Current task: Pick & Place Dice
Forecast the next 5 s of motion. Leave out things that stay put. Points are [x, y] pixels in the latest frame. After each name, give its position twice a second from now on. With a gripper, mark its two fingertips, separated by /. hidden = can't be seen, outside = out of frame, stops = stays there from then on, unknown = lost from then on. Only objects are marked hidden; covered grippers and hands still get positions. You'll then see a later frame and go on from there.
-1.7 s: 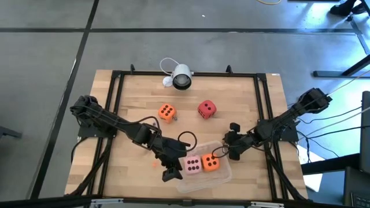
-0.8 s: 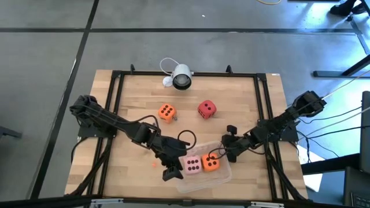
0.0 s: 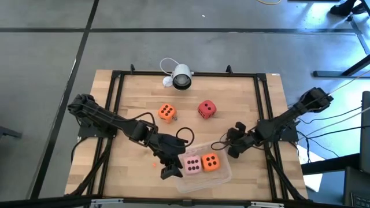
robot's left gripper: [181, 169]/[181, 176] [180, 162]/[179, 170] [174, 138]/[174, 147] [172, 127]/[173, 138] [161, 134]/[160, 143] [154, 135]/[151, 145] stops
robot's right gripper: [226, 141]/[226, 140] [226, 138]/[226, 137] [222, 133]/[222, 131] [210, 150]/[210, 148] [199, 160]/[200, 158] [200, 153]/[201, 152] [202, 153]/[204, 152] [203, 154]/[205, 153] [198, 157]/[206, 152] [195, 162]/[201, 157] [198, 164]/[203, 159]

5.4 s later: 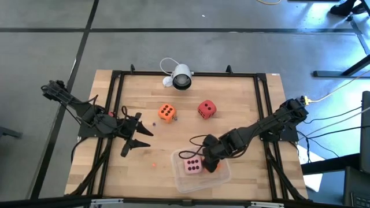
robot's left gripper: [153, 136]/[150, 145] [153, 135]/[151, 144] [153, 135]/[151, 145] [153, 136]/[150, 146] [153, 138]/[150, 147] [154, 138]/[151, 148] [160, 147]/[156, 156] [174, 153]/[170, 163] [184, 159]/[179, 168] [188, 165]/[183, 173] [184, 157]/[180, 166]
robot's right gripper: [210, 159]/[213, 155] [207, 163]/[210, 157] [202, 176]/[203, 167] [193, 177]/[195, 168] [197, 169]/[200, 164] [195, 172]/[198, 167] [189, 172]/[190, 166] [188, 169]/[190, 163] [186, 169]/[188, 163] [184, 168]/[186, 162] [187, 165]/[189, 159]

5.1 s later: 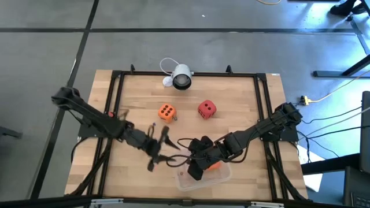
large red die: [207, 109] [207, 109] [207, 109] [207, 109] [207, 109] [206, 109] [202, 108] [199, 107] stops
robot's left gripper: [181, 151]/[177, 161] [159, 130]/[157, 140] [160, 128]/[158, 138] [157, 128]/[155, 137] [153, 126]/[152, 135] [153, 126]/[152, 135] [153, 126]/[152, 135] [153, 126]/[152, 135] [152, 127]/[151, 136] [152, 126]/[151, 135] [153, 118]/[154, 127]
robot's right gripper: [187, 162]/[190, 157] [201, 135]/[204, 130] [201, 106]/[206, 102] [197, 111]/[204, 105] [204, 112]/[210, 106] [204, 112]/[210, 107] [199, 106]/[205, 102] [198, 105]/[205, 101] [204, 104]/[211, 100] [218, 102]/[227, 100] [220, 106]/[227, 106]

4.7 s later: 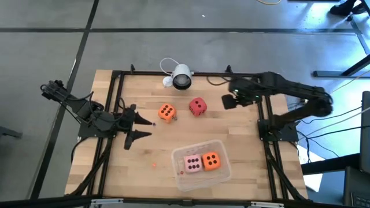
robot's left gripper: [152, 124]/[152, 134] [153, 113]/[154, 121] [151, 106]/[154, 113] stops
robot's right gripper: [228, 105]/[237, 103] [216, 105]/[222, 104] [206, 100]/[210, 100] [201, 100]/[208, 100] [201, 103]/[209, 103] [198, 104]/[206, 104] [193, 106]/[201, 105] [195, 106]/[200, 106] [196, 106]/[199, 106] [195, 106]/[198, 106] [201, 105]/[202, 104]

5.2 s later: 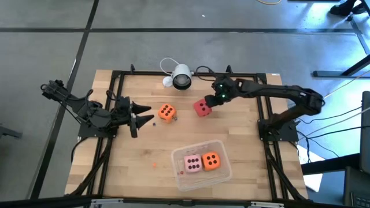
large red die: [202, 107] [212, 109] [219, 129] [219, 151] [210, 158] stops
robot's left gripper: [152, 108]/[154, 115] [151, 109]/[154, 116] [150, 108]/[152, 115] [148, 105]/[151, 113] [151, 105]/[153, 112] [152, 107]/[154, 115] [152, 107]/[154, 114] [152, 108]/[154, 115] [152, 108]/[154, 116] [148, 114]/[151, 122] [151, 117]/[153, 127]
robot's right gripper: [207, 104]/[207, 104] [218, 105]/[218, 105] [226, 123]/[226, 123] [225, 144]/[225, 144] [216, 152]/[216, 152] [215, 153]/[215, 153] [215, 153]/[215, 153] [213, 156]/[217, 154] [215, 150]/[218, 148] [219, 132]/[221, 130] [226, 119]/[227, 116]

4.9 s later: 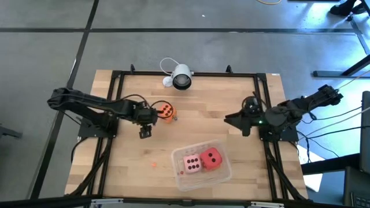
tiny dark blue die: [154, 124] hidden hidden hidden hidden hidden hidden [158, 127] [161, 135] [174, 146] [188, 153]
robot's left gripper: [150, 117]/[151, 126] [154, 119]/[157, 128] [154, 120]/[156, 129] [155, 121]/[157, 129] [154, 121]/[156, 129] [154, 122]/[155, 124] [154, 123]/[154, 124] [156, 125]/[156, 125] [162, 130]/[162, 131] [174, 149]/[174, 149] [190, 154]/[190, 154]
robot's right gripper: [224, 120]/[225, 117] [231, 116]/[232, 112] [232, 116]/[232, 112] [232, 117]/[232, 113] [232, 117]/[232, 113] [232, 117]/[232, 113] [231, 116]/[232, 112] [232, 110]/[233, 106] [234, 94]/[237, 93] [221, 105]/[223, 105] [226, 111]/[228, 109]

